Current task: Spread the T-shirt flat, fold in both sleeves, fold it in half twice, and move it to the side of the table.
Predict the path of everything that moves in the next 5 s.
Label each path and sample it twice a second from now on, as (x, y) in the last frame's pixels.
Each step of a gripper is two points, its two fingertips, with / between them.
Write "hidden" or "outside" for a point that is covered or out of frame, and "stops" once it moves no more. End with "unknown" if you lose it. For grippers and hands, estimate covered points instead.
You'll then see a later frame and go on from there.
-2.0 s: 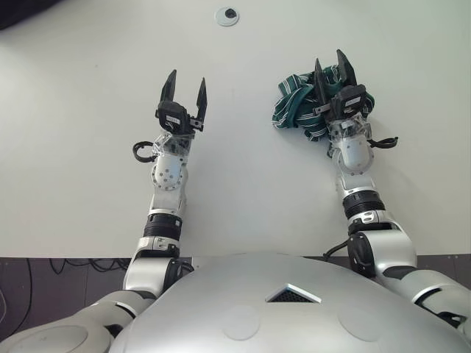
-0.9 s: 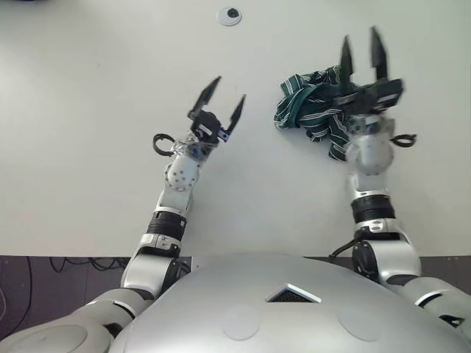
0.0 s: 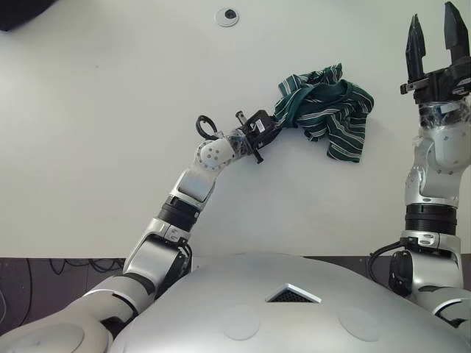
green striped T-shirt: (325, 109) (325, 109) (324, 109) (325, 107) (305, 70) (275, 20) (257, 9) (239, 104) (235, 156) (238, 165) (240, 166)
left gripper: (280, 121)/(283, 126) (280, 116)/(281, 119) (275, 117)/(276, 120) (270, 111)/(271, 114) outside outside outside (179, 222)/(179, 226) (184, 226)/(184, 231) (193, 245)/(190, 260) (186, 210)/(184, 227)
right gripper: (415, 14)/(448, 1) (382, 54)/(403, 37) (363, 86)/(372, 74) (359, 89)/(362, 82) outside outside outside (321, 159)/(321, 155) (310, 224)/(310, 220) (330, 236)/(330, 226) (322, 195)/(324, 181)

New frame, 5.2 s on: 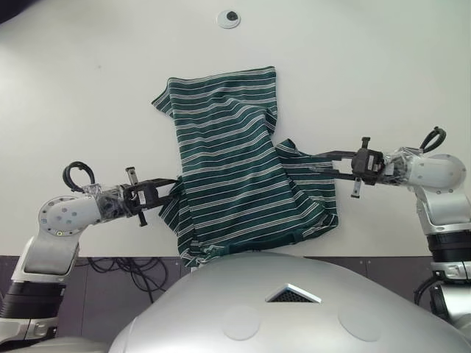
green striped T-shirt: (240, 166) (241, 174) (241, 179) (241, 178) (247, 157) (250, 144) (251, 144) (251, 143) (244, 147) (236, 151) (240, 149)
left gripper: (179, 180)/(179, 196) (148, 187)/(150, 202) (128, 165)/(132, 179) (163, 112)/(167, 121) (187, 84)/(189, 90) (179, 98)/(182, 103) (167, 132)/(172, 136) (154, 166)/(163, 168) (139, 182)/(143, 185) (150, 177)/(153, 180) (193, 166)/(197, 171)
right gripper: (309, 169)/(312, 155) (332, 194)/(335, 180) (342, 186)/(344, 172) (299, 133)/(302, 120) (280, 95)/(283, 85) (290, 84)/(293, 75) (299, 85)/(304, 74) (308, 86)/(315, 74) (311, 86)/(319, 74) (324, 98)/(333, 88) (348, 147)/(354, 140)

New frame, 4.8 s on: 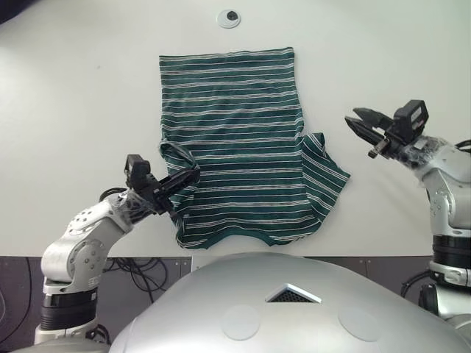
left gripper: (198, 167)/(200, 172) (184, 167)/(191, 174) (169, 184)/(177, 196) (181, 220)/(185, 233) (184, 220)/(188, 232) (180, 219)/(184, 231) (187, 223)/(190, 232) (194, 227)/(196, 233) (193, 229)/(195, 234) (182, 225)/(183, 228) (176, 170)/(177, 173)
right gripper: (345, 117)/(353, 109) (348, 178)/(353, 173) (340, 183)/(343, 178) (326, 182)/(328, 177) (294, 179)/(296, 174) (291, 181)/(293, 176) (293, 199)/(295, 194) (296, 216)/(296, 211) (301, 223)/(301, 218) (317, 218)/(317, 210) (319, 166)/(320, 159)

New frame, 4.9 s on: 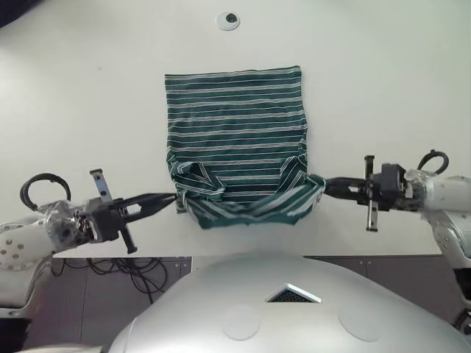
green striped T-shirt: (238, 147) (240, 112) (238, 111) (238, 111) (232, 142) (230, 149) (230, 150) (230, 150) (230, 150) (236, 172) (241, 174)
left gripper: (177, 194)/(178, 197) (172, 71)/(174, 74) (149, 47)/(161, 47) (212, 130)/(214, 140) (203, 115)/(205, 121) (173, 69)/(178, 81) (179, 174)/(183, 191) (200, 208)/(201, 221) (209, 209)/(209, 218) (200, 223)/(200, 230) (180, 162)/(181, 167)
right gripper: (322, 189)/(323, 182) (306, 74)/(309, 67) (309, 61)/(303, 41) (280, 105)/(286, 90) (227, 189)/(226, 176) (271, 158)/(271, 144) (312, 191)/(314, 169) (300, 200)/(295, 179) (284, 193)/(280, 183) (295, 208)/(294, 203) (282, 154)/(283, 149)

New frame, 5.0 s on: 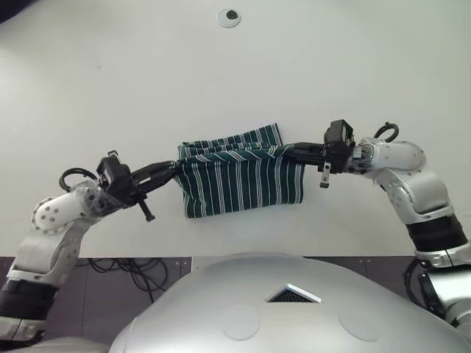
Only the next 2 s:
green striped T-shirt: (241, 174) (228, 163) (222, 153) (301, 67) (303, 66)
left gripper: (180, 162)/(181, 167) (154, 132)/(163, 140) (110, 40)/(126, 43) (101, 51)/(116, 51) (93, 54)/(110, 55)
right gripper: (282, 154)/(283, 149) (283, 111)/(289, 101) (229, 145)/(232, 131) (313, 61)/(322, 54) (326, 0)/(345, 0)

